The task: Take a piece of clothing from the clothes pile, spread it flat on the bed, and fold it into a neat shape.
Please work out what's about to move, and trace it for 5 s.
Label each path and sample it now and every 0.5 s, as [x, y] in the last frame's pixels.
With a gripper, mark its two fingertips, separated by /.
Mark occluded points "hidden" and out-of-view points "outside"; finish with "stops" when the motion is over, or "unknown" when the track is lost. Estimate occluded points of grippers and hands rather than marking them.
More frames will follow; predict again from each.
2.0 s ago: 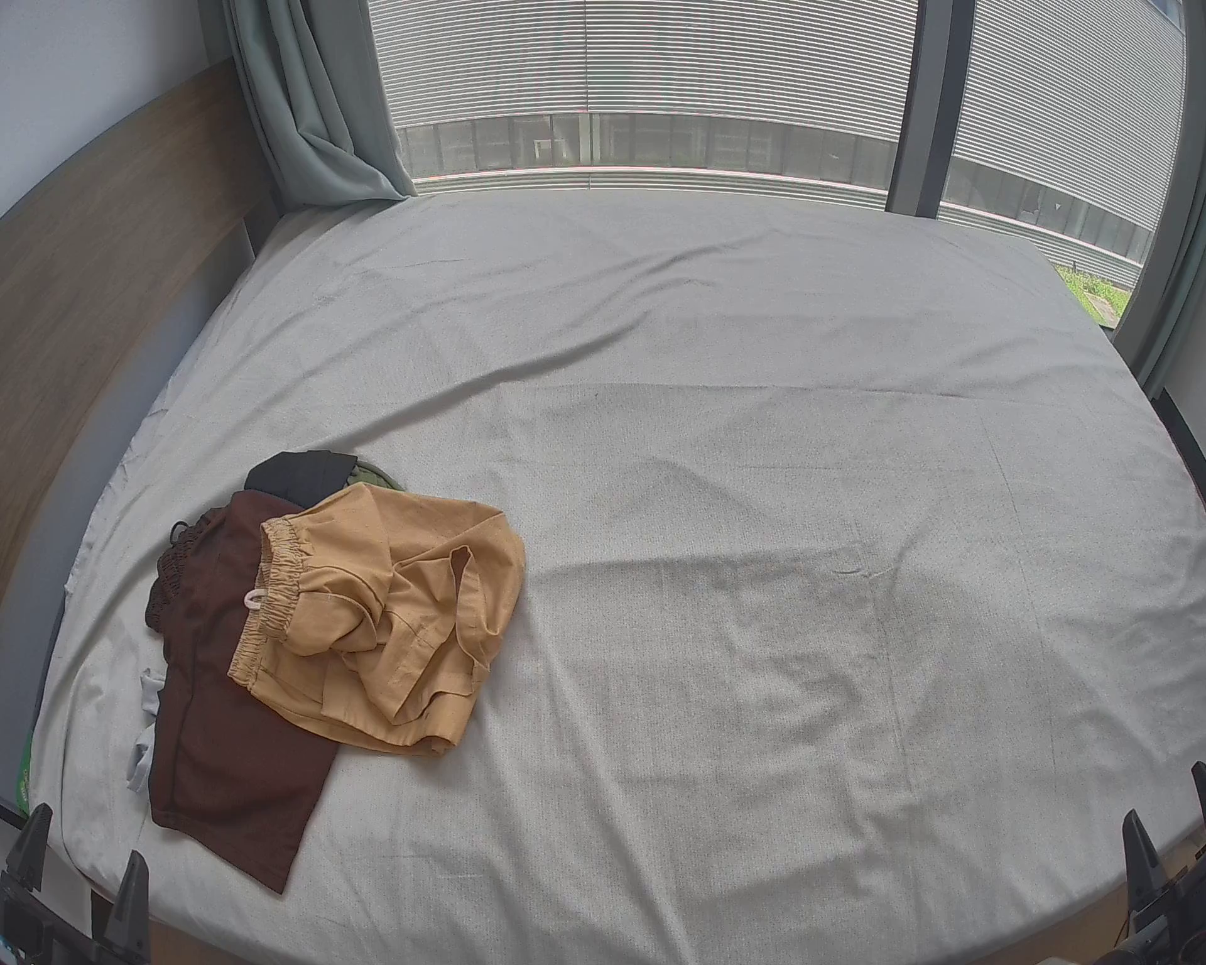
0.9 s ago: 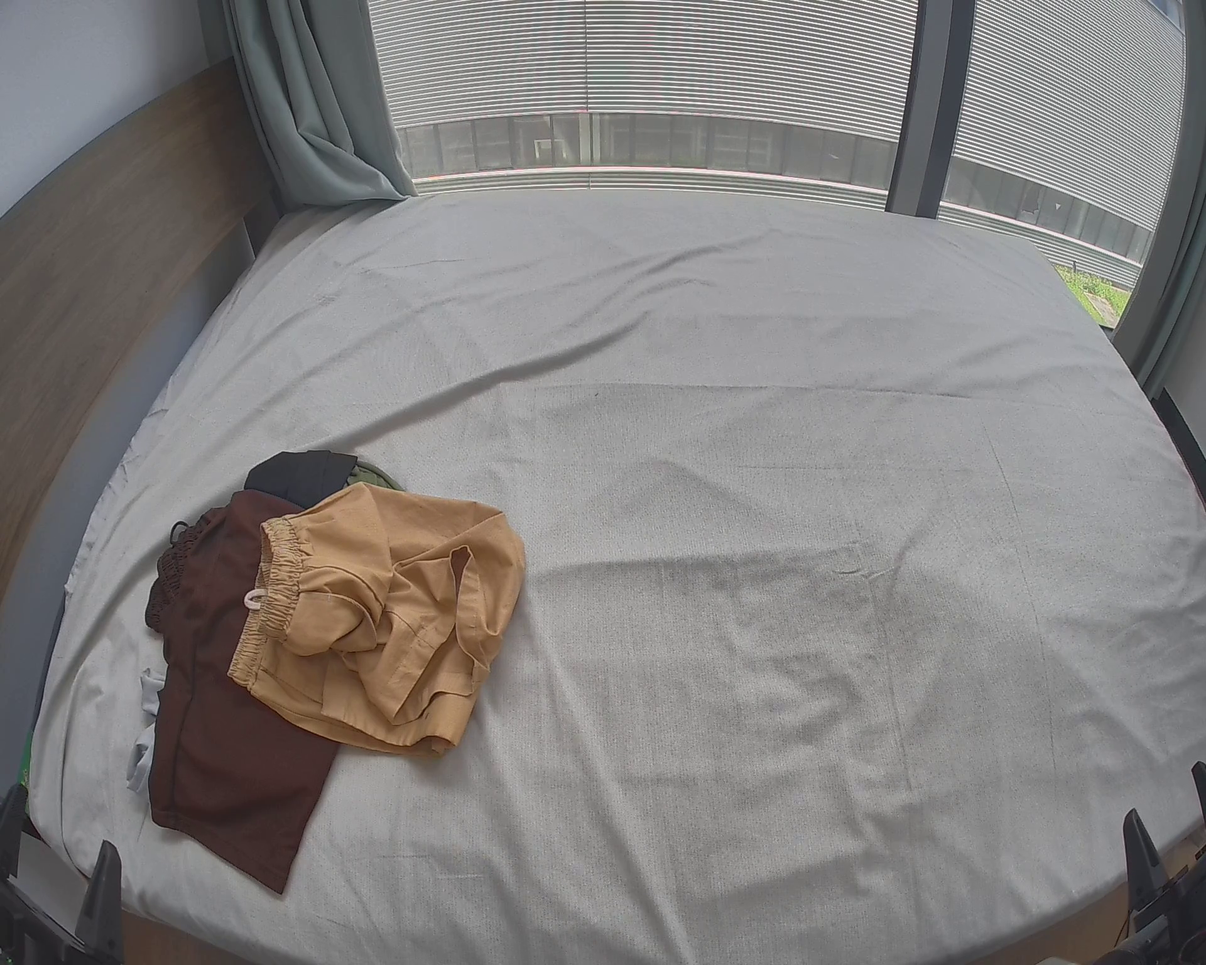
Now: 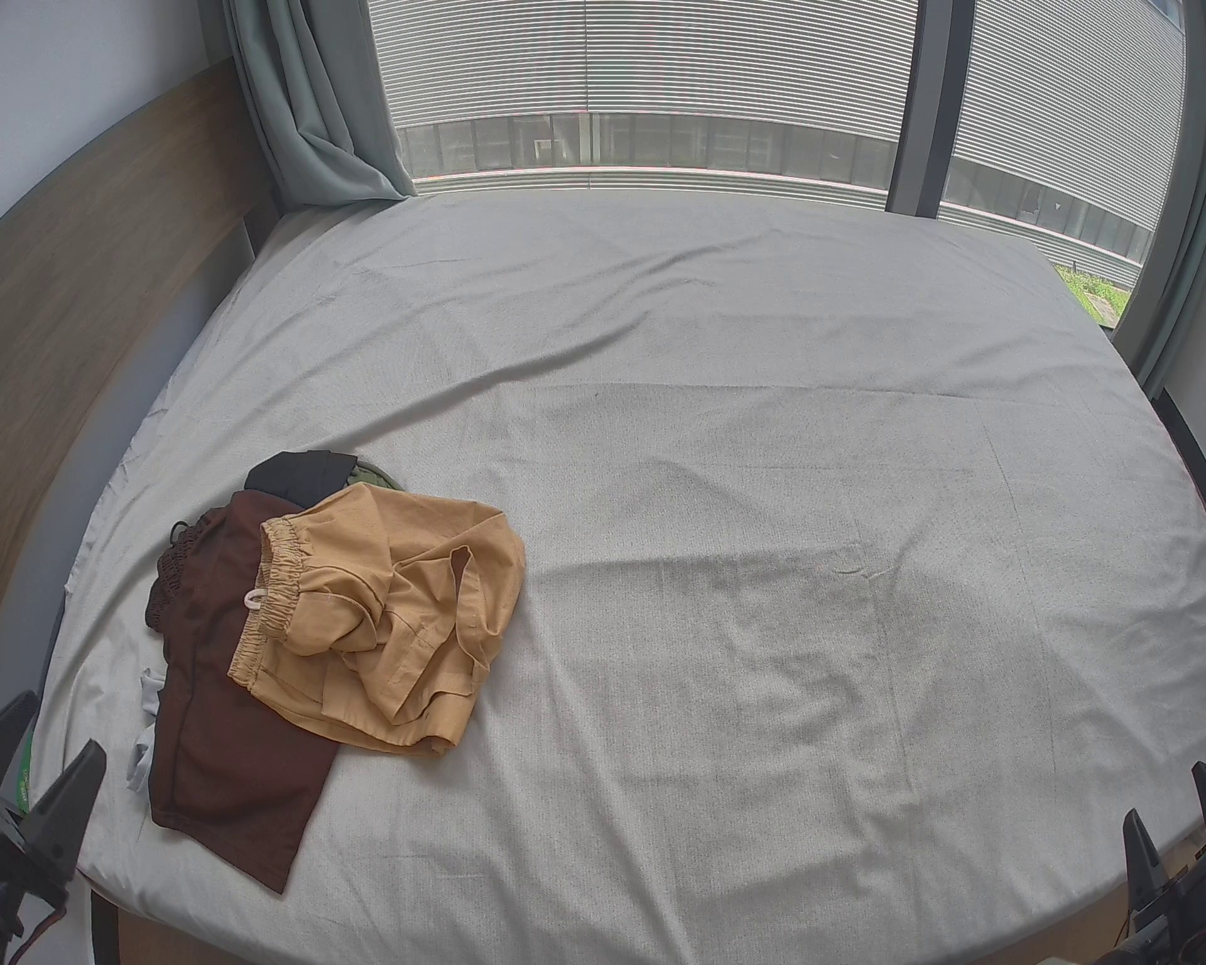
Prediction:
robot's left gripper: [36, 697]/[97, 748] [87, 639]/[145, 658] [139, 605]/[202, 614] [179, 592]/[235, 594] [206, 580]/[260, 572] [227, 574]/[280, 563] [257, 585]/[309, 577] [291, 594]/[343, 589] [307, 595]/[360, 593] [333, 596]/[337, 596] [321, 577]/[324, 576]

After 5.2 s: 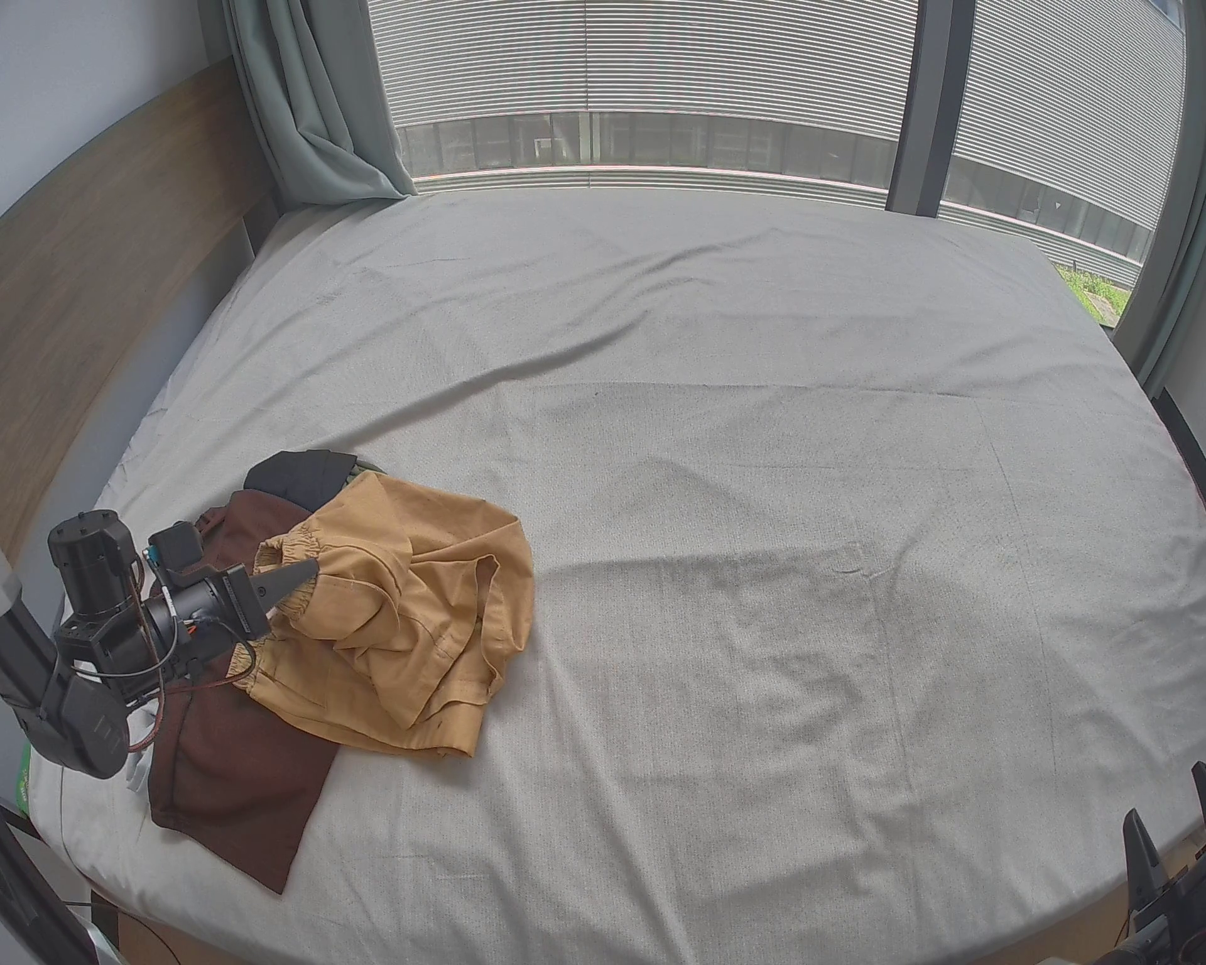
tan shorts: [388, 613] [398, 616] [407, 619] [414, 621] [446, 617] [499, 611] [570, 622] [650, 645] [788, 665] [889, 632] [817, 638]
robot's left gripper: [314, 568]/[316, 568] [318, 569]/[320, 568] [336, 577]/[338, 575] [370, 547]/[372, 545] [423, 494]/[426, 490] [494, 429]/[496, 424] [615, 456]/[618, 450] [807, 493]/[811, 488] [977, 467]/[982, 462] [1080, 226]/[1083, 216] [840, 441]/[845, 435]

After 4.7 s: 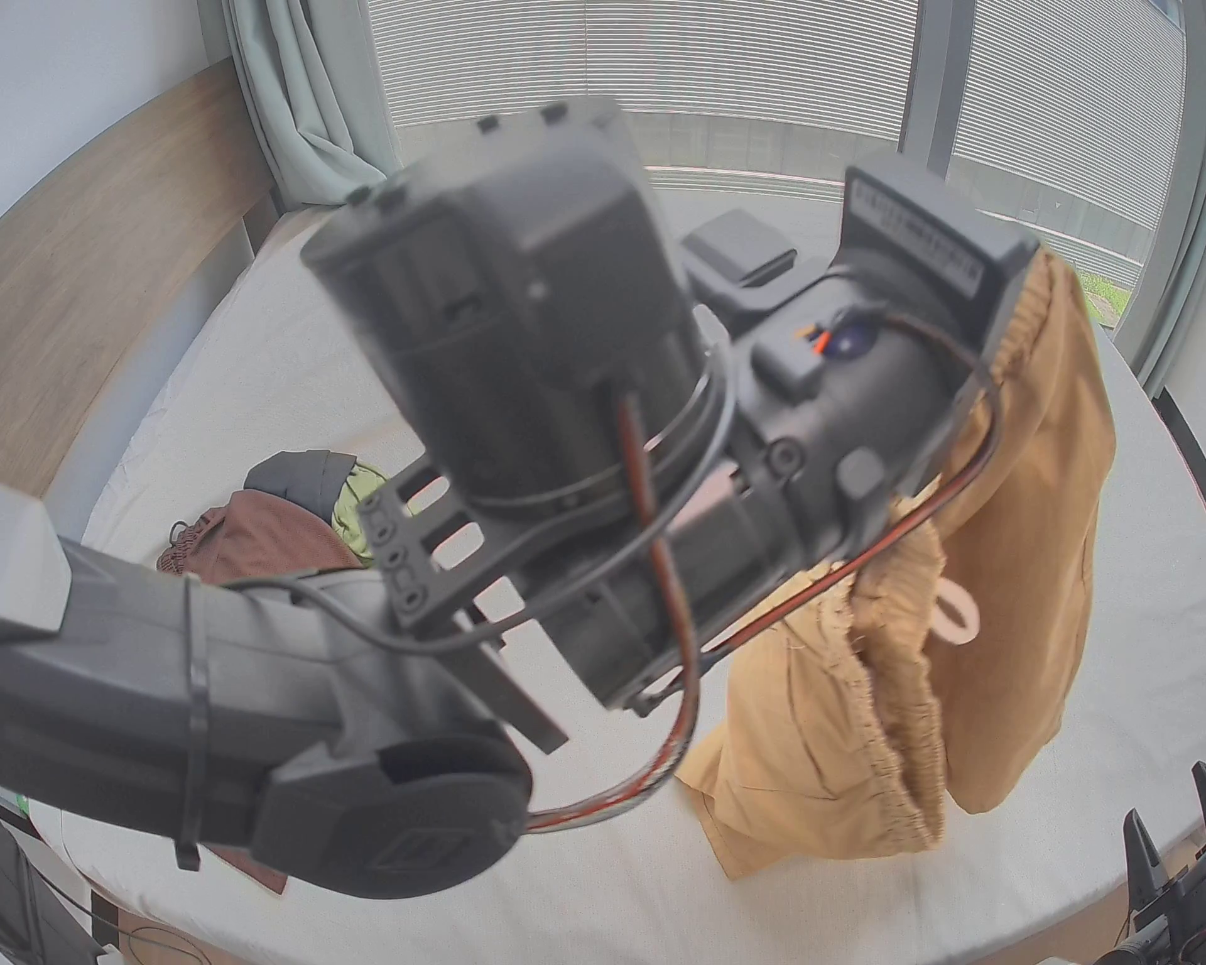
tan shorts: [916, 603] [752, 662] [735, 694] [720, 690] [705, 692] [694, 694] [688, 695] stops
robot's left gripper: [1021, 252]/[1024, 242] [731, 477]/[735, 473] [615, 586]/[618, 585] [536, 586]/[539, 584] [469, 588]/[472, 586] [446, 589]/[449, 587] [440, 588]/[443, 586] [436, 584]/[439, 582] [434, 580]/[438, 579] stops
robot's right gripper: [1133, 810]/[1196, 765] [1133, 811]/[1196, 765] [1133, 811]/[1196, 765] [1132, 811]/[1196, 765] [1132, 811]/[1197, 764] [1132, 811]/[1196, 764] [1132, 812]/[1196, 764] [1138, 806]/[1202, 756] [1204, 711]/outside [1108, 692]/[1136, 649] [1065, 651]/[1093, 618]

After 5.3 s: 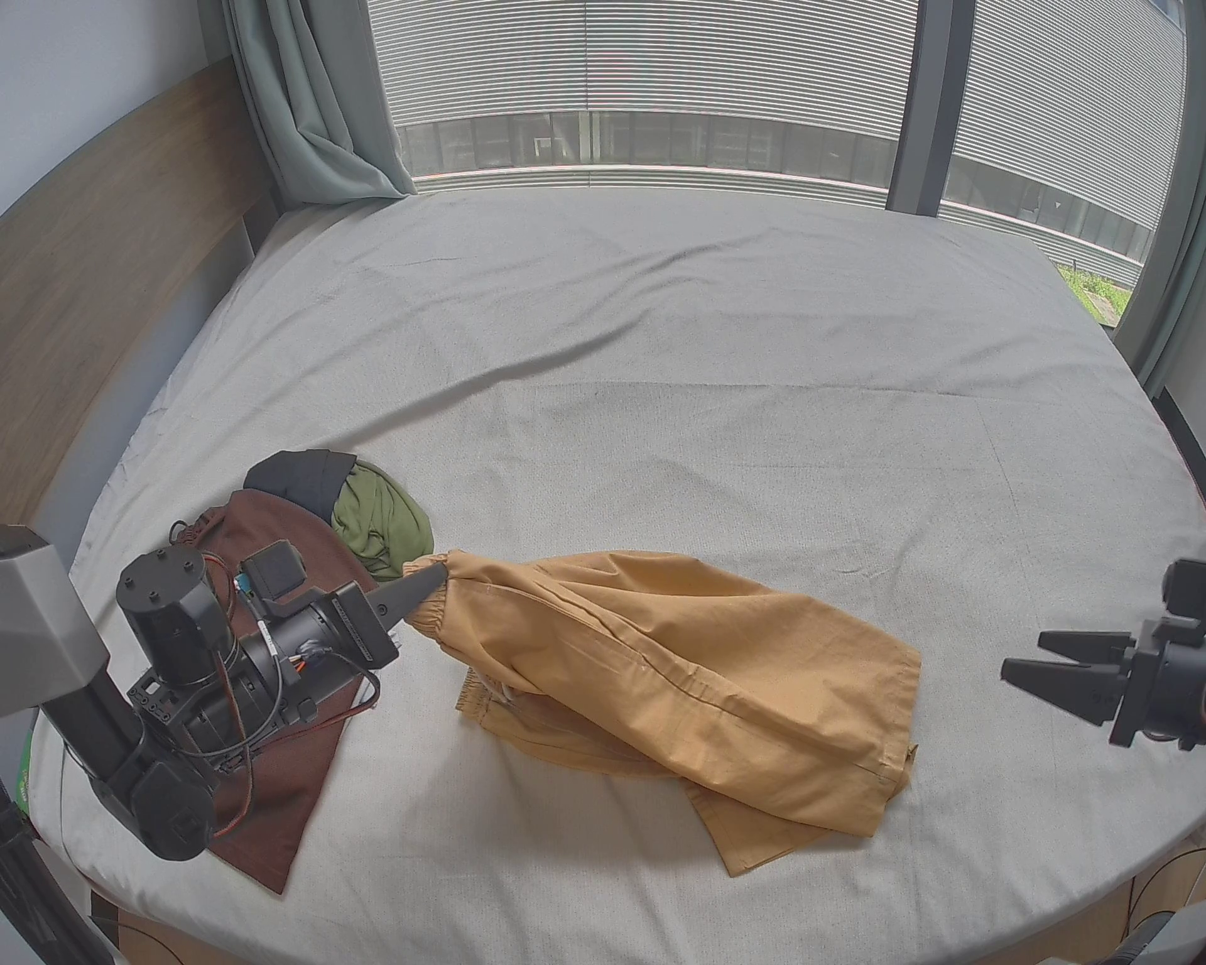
robot's left gripper: [439, 574]/[442, 573] [438, 576]/[441, 575] [439, 579]/[442, 577] [440, 581]/[443, 579] [440, 581]/[444, 580] [441, 582]/[444, 581] [442, 583]/[445, 581] [441, 581]/[444, 580] [440, 580]/[443, 579] [418, 558]/[420, 556] [398, 546]/[400, 544]
robot's right gripper: [1007, 662]/[1043, 634] [950, 720]/[992, 699] [917, 738]/[963, 722] [891, 757]/[939, 743] [869, 777]/[918, 764] [856, 783]/[907, 774] [846, 767]/[895, 763] [826, 755]/[872, 747] [826, 774]/[856, 770] [880, 723]/[882, 723] [909, 703]/[910, 703]

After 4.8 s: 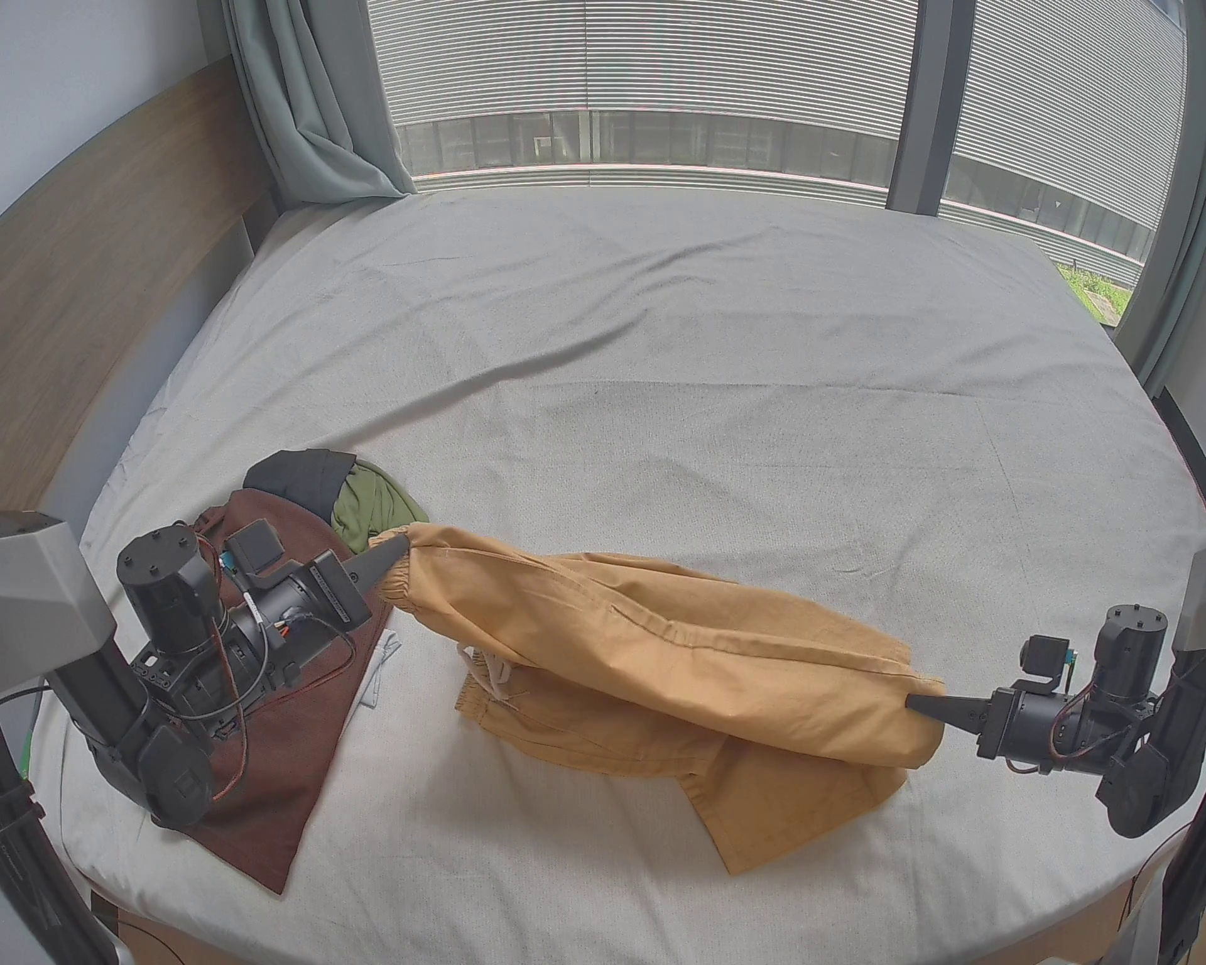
tan shorts: [676, 680] [669, 682] [668, 682] [667, 682] [668, 677] [670, 670] [670, 660] [658, 640] [634, 620] [629, 607] [631, 601]
robot's left gripper: [400, 545]/[403, 543] [401, 550]/[404, 549] [403, 551]/[406, 549] [404, 551]/[407, 550] [404, 552]/[407, 550] [402, 531]/[405, 530] [398, 514]/[401, 512] [379, 486]/[382, 484] [337, 479]/[339, 478] [318, 479]/[320, 477] [322, 480]/[324, 479]
robot's right gripper: [909, 698]/[910, 697] [876, 725]/[879, 724] [824, 717]/[859, 707] [820, 694]/[853, 694] [830, 687]/[833, 687] [850, 635]/[852, 635] [874, 574]/[875, 574] [891, 531]/[892, 532] [903, 503]/[903, 503] [924, 476]/[925, 477] [934, 465]/[935, 466]

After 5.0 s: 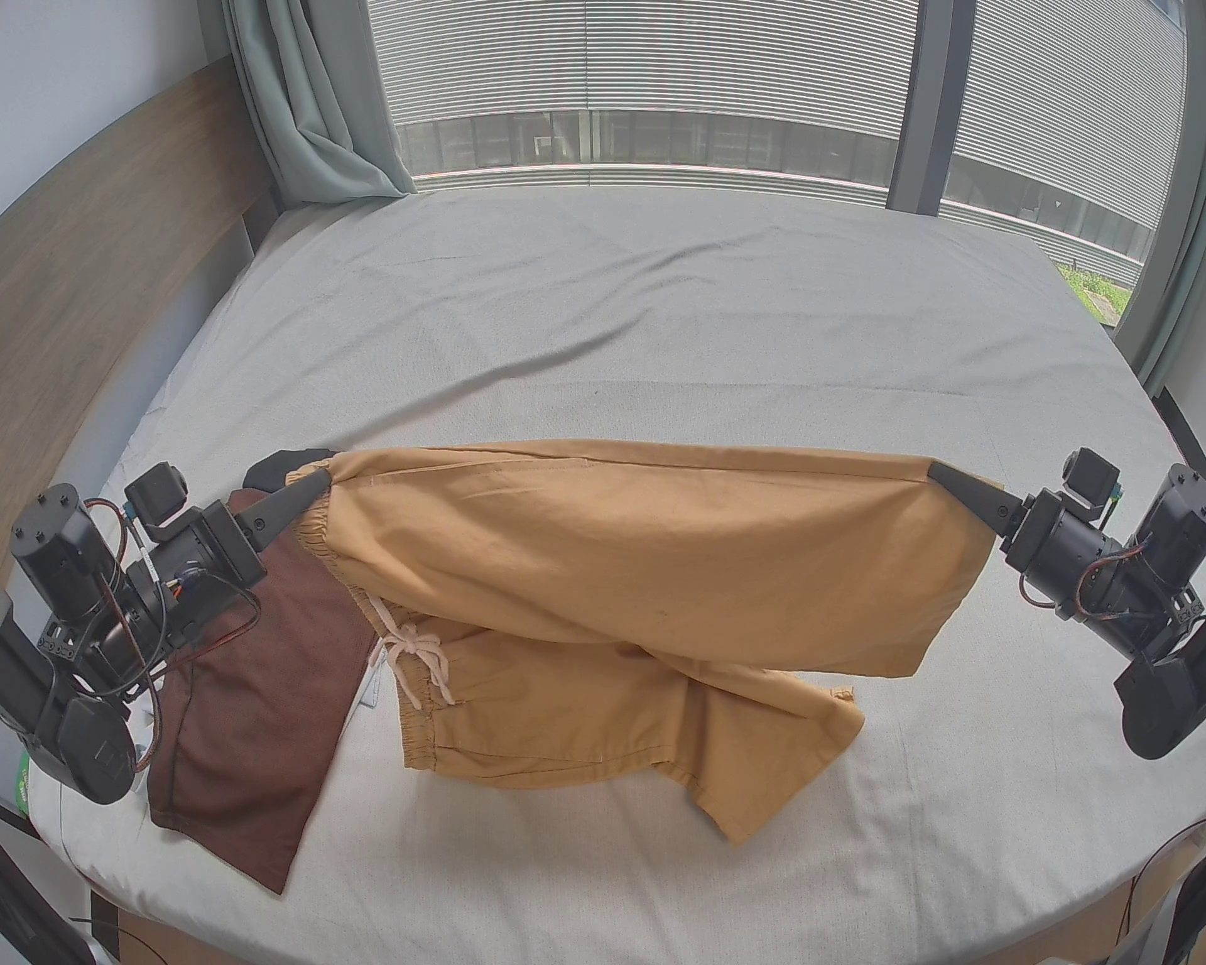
tan shorts: [631, 601] [631, 605] [633, 596] [631, 592] [627, 586] [629, 586] [632, 592] [636, 602] [637, 614] [639, 625] [639, 628]
robot's left gripper: [322, 480]/[324, 479] [336, 479]/[338, 478] [347, 476]/[350, 474] [362, 470]/[364, 469] [376, 457]/[378, 455] [393, 453]/[395, 451] [402, 454]/[405, 452] [411, 447]/[413, 445] [387, 458]/[426, 427] [385, 493]/[425, 460] [372, 533]/[411, 504]
robot's right gripper: [934, 465]/[935, 466] [925, 464]/[926, 465] [912, 439]/[913, 440] [891, 423]/[892, 424] [870, 410]/[872, 410] [853, 405]/[855, 405] [841, 412]/[843, 412] [845, 428]/[847, 428] [830, 408]/[852, 414] [826, 451]/[859, 460] [832, 536]/[872, 540]

